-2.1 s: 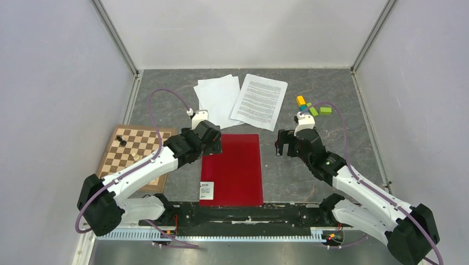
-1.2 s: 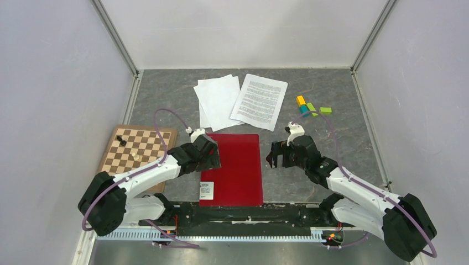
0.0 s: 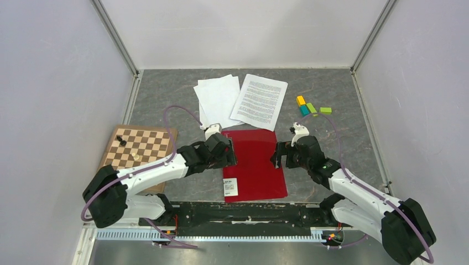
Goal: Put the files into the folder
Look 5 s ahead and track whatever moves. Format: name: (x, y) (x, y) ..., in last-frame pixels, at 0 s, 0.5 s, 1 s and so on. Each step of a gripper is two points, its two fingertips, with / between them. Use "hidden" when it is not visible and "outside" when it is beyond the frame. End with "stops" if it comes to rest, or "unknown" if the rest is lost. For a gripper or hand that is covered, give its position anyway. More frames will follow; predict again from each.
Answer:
robot's left gripper: (221, 162)/(236, 159) (231, 166)/(231, 166) (227, 166)/(227, 166) (224, 169)/(224, 169) (224, 168)/(224, 168) (226, 166)/(226, 166) (226, 166)/(226, 166) (220, 170)/(220, 170) stops
robot's right gripper: (270, 159)/(288, 156) (271, 163)/(288, 160) (271, 165)/(288, 163) (270, 166)/(287, 163) (268, 167)/(285, 164) (263, 166)/(279, 163) stops

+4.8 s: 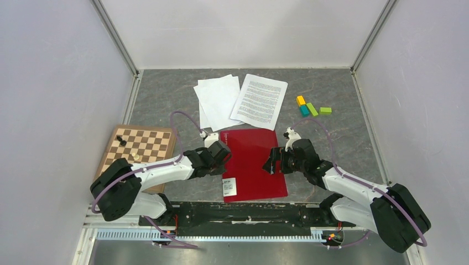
robot's left gripper: (222, 169)/(222, 169) (224, 168)/(224, 168) (220, 168)/(222, 168) (246, 116)/(261, 113) (251, 118)/(263, 117) (253, 115)/(264, 113) (258, 114)/(260, 114) (256, 116)/(256, 116) (229, 117)/(229, 117) (206, 120)/(206, 120) (200, 126)/(200, 126)
robot's right gripper: (263, 167)/(278, 165) (262, 167)/(277, 165) (265, 158)/(267, 157) (263, 151)/(263, 151) (265, 150)/(265, 150) (264, 146)/(264, 146) (262, 144)/(262, 144) (250, 144)/(266, 137) (256, 145)/(274, 139) (242, 167)/(259, 160) (239, 166)/(253, 160)

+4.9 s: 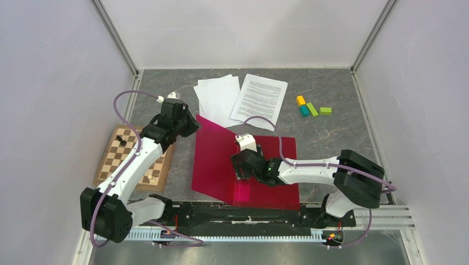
red folder: (245, 167) (244, 167) (243, 167) (246, 165) (252, 166) (258, 167) stops
robot's left gripper: (200, 126)/(200, 126) (198, 128)/(199, 127) (197, 129)/(200, 128) (193, 112)/(203, 109) (218, 154)/(220, 154) (228, 172)/(228, 172) (230, 170)/(230, 170) (230, 169)/(230, 169) (230, 169)/(230, 169) (229, 168)/(229, 168) (230, 165)/(230, 165)
robot's right gripper: (238, 168)/(253, 161) (247, 166)/(260, 160) (240, 169)/(254, 162) (245, 164)/(255, 159) (256, 166)/(264, 160) (258, 164)/(267, 159) (258, 162)/(266, 157) (262, 167)/(265, 166) stops

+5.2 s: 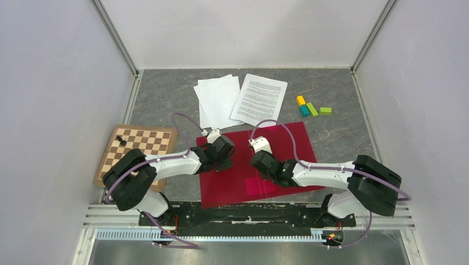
robot's left gripper: (230, 164)/(230, 164) (230, 162)/(230, 162) (229, 162)/(229, 162) (228, 160)/(228, 160) (227, 159)/(227, 159) (226, 159)/(226, 159) (218, 163)/(218, 163) (221, 148)/(221, 148) (225, 103)/(234, 101) stops
robot's right gripper: (264, 168)/(265, 167) (265, 167)/(265, 166) (265, 168)/(266, 168) (266, 168)/(266, 167) (267, 167)/(267, 167) (273, 168)/(275, 168) (264, 158)/(269, 156) (261, 154)/(265, 153) (257, 114)/(272, 113) (270, 146)/(272, 146) (259, 161)/(259, 161)

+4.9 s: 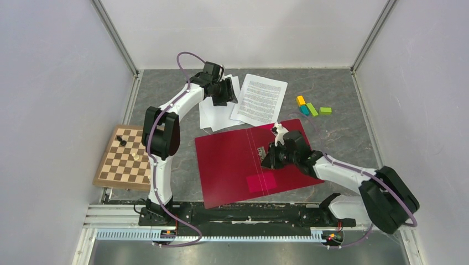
robot's left gripper: (227, 104)/(237, 102) (226, 104)/(236, 101) (227, 104)/(237, 101) (230, 108)/(243, 105) (233, 107)/(245, 104) (236, 109)/(246, 106) (241, 104)/(249, 98) (238, 104)/(247, 97) (241, 102)/(247, 93) (241, 99)/(244, 96) (244, 96)/(244, 96)
robot's right gripper: (261, 164)/(262, 163) (252, 145)/(253, 145) (249, 139)/(252, 138) (259, 112)/(275, 113) (261, 106)/(278, 109) (260, 104)/(276, 108) (259, 104)/(275, 107) (259, 104)/(275, 107) (259, 104)/(275, 107) (259, 104)/(275, 107) (264, 98)/(279, 102)

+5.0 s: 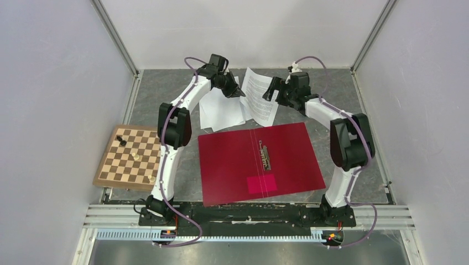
printed paper sheet: (260, 97) (251, 96) (269, 162) (263, 169) stops
robot's left gripper: (244, 95)/(244, 95) (244, 87)/(244, 87) (245, 168)/(245, 168) (229, 179)/(239, 174) (206, 119)/(218, 110) (200, 108)/(211, 100) (202, 114)/(210, 107) (204, 116)/(204, 116) (206, 120)/(206, 120) (203, 118)/(206, 115) (202, 112)/(203, 112)
robot's right gripper: (265, 96)/(281, 100) (281, 96)/(296, 102) (283, 127)/(299, 131) (276, 130)/(293, 132) (254, 104)/(270, 104) (245, 104)/(258, 102) (249, 110)/(255, 109) (249, 113)/(254, 112) (251, 116)/(251, 116) (248, 114)/(248, 114) (246, 120)/(246, 120)

